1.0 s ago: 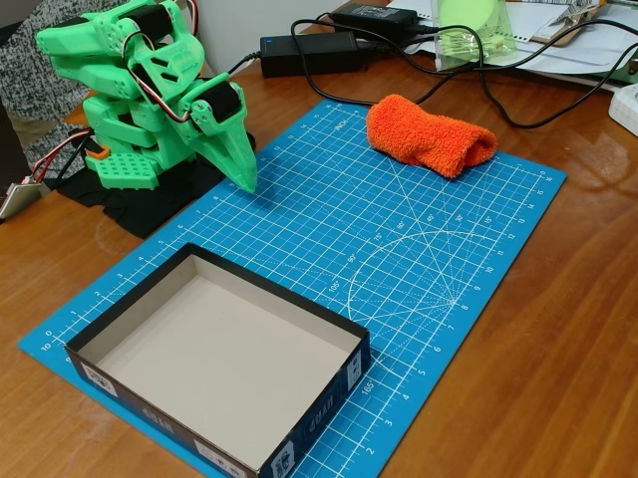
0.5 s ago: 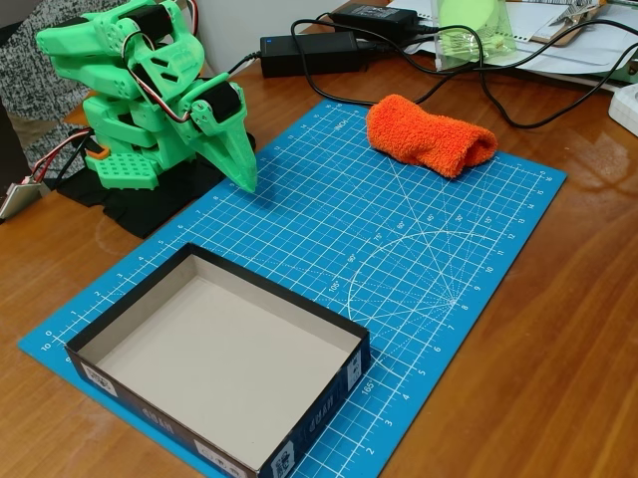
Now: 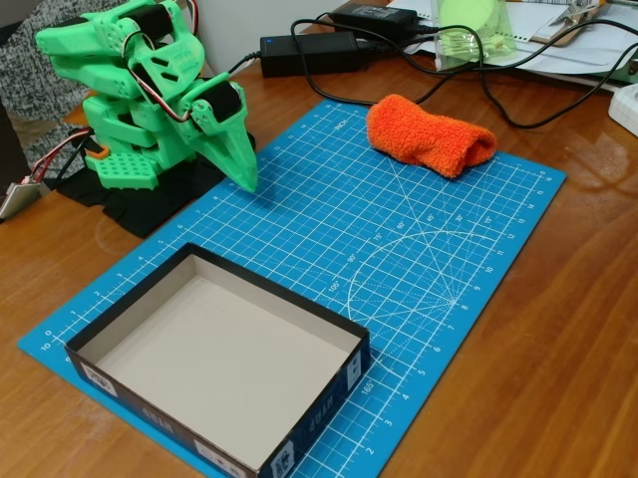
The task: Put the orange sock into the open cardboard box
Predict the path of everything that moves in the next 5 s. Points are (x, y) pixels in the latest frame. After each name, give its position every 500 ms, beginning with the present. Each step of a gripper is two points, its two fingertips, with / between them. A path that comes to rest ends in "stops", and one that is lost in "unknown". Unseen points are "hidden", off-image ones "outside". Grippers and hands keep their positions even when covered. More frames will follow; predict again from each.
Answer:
orange sock: (430, 136) (430, 136) (430, 136) (430, 136) (435, 134) (411, 135) (191, 230) (125, 269) (170, 314) (216, 359) (219, 361)
gripper: (253, 188)/(254, 188) (263, 188)/(263, 188) (402, 67)/(417, 52) (383, 122)/(421, 97) (394, 146)/(407, 136) (427, 82)/(429, 80) (197, 181)/(198, 180) (146, 249)/(146, 248) (159, 296)/(160, 295) (208, 264)/(232, 253) (252, 164)/(256, 161)

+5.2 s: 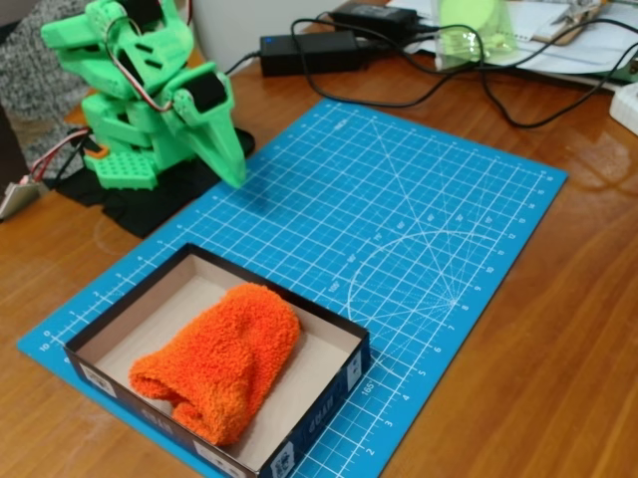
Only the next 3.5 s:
gripper: (240, 183)/(242, 182) (242, 196)/(242, 196) stops

